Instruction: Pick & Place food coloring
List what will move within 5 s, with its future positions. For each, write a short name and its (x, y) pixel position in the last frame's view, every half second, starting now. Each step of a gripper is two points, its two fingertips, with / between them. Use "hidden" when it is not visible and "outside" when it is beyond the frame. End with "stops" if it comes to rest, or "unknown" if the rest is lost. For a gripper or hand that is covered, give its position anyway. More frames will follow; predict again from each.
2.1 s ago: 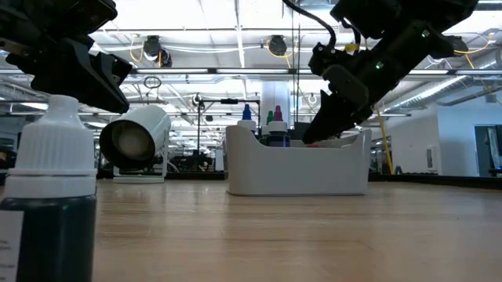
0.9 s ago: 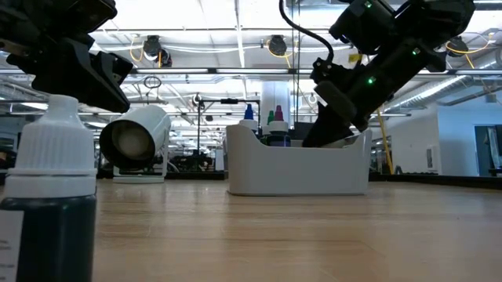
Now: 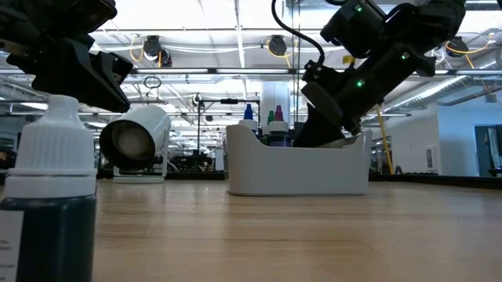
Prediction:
green-tipped bottle: (271, 149) (271, 149) (246, 150) (246, 150) (246, 150) (255, 150) stops
robot's left gripper: (134, 110)/(129, 110) (134, 110)/(129, 110) (134, 110)/(129, 109) (134, 110)/(129, 109) (134, 110)/(129, 109) (134, 110)/(130, 109) (154, 88)/(150, 87) (164, 91)/(162, 91) (172, 87)/(171, 85) (164, 9)/(160, 2) outside
robot's right gripper: (305, 175)/(308, 174) (311, 179)/(313, 179) (314, 178)/(317, 178) (308, 174)/(311, 173) (306, 175)/(310, 174) (304, 129)/(307, 130) (326, 57)/(325, 59) (361, 51)/(361, 51) (380, 60)/(380, 60) (386, 66)/(386, 66) (385, 73)/(385, 73)

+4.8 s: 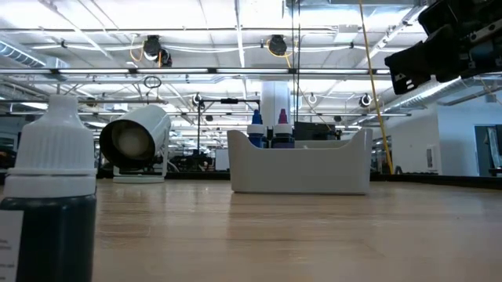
small dark food coloring bottle: hidden hidden hidden hidden hidden hidden hidden (308, 16) (338, 74) (340, 109) hidden
robot's left gripper: outside outside (189, 78)/(117, 50) (127, 177)/outside (123, 195)/(12, 215) (105, 199)/(39, 209) (141, 138)/(116, 134) (335, 2)/outside (334, 89)/(334, 88) (341, 136)/(341, 136) (332, 150)/(333, 151)
robot's right gripper: (386, 68)/(386, 68) (386, 69)/(386, 69) (386, 67)/(386, 67) (386, 67)/(386, 67) (386, 67)/(386, 67) (386, 67)/(386, 67) (386, 67)/(386, 67) (386, 64)/(386, 64) (386, 62)/(386, 62) (386, 58)/(386, 58) (386, 55)/(386, 55)

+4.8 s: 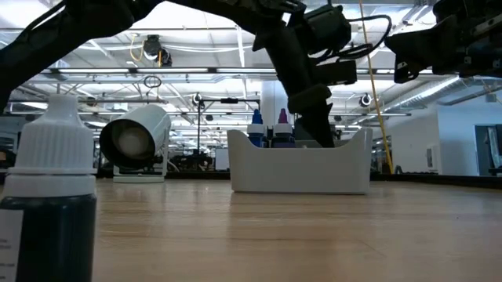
robot's left gripper: (333, 148)/(333, 149) (332, 153)/(332, 155) (334, 152)/(335, 154) (332, 163)/(334, 164) (308, 31)/(310, 28) outside outside (209, 11)/outside (176, 135)/outside (169, 188)/outside (157, 233)/outside

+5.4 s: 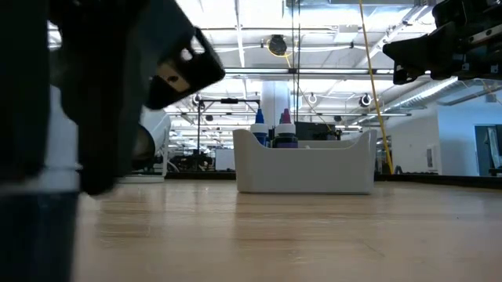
white-capped dark green bottle: (30, 193) (163, 11) (351, 49) (343, 117) hidden hidden hidden hidden hidden hidden hidden
robot's left gripper: (140, 198)/(65, 192) (225, 9)/outside (367, 40)/(367, 38) (342, 128)/(343, 128) (343, 155)/(344, 156) (336, 156)/(339, 157) (279, 40)/(277, 29) (156, 27)/(156, 27) (122, 58)/(121, 57) (115, 48)/(114, 48) (112, 55)/(112, 55)
robot's right gripper: (385, 63)/(385, 63) (385, 63)/(385, 63) (385, 62)/(385, 62) (384, 63)/(384, 63) (378, 65)/(378, 65) (378, 66)/(378, 66) (378, 71)/(378, 71) (378, 68)/(378, 68) (378, 71)/(378, 71) (382, 77)/(382, 77) (397, 71)/(397, 71)

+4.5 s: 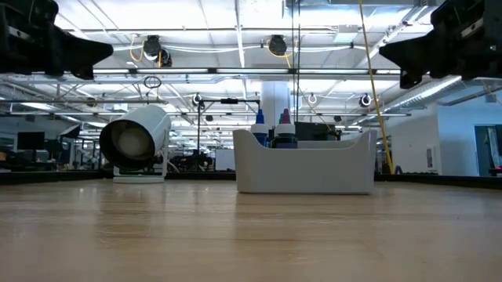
robot's left gripper: (115, 48)/(114, 48) (112, 55)/(112, 55) (122, 65)/(122, 65) (124, 73)/(124, 73) (121, 82)/(121, 82) (117, 65)/(117, 65) (116, 74)/(116, 74) stops
robot's right gripper: (382, 77)/(382, 77) (397, 71)/(397, 71) (397, 71)/(397, 71) (397, 71)/(397, 71) (397, 70)/(397, 70) (397, 66)/(397, 66) stops

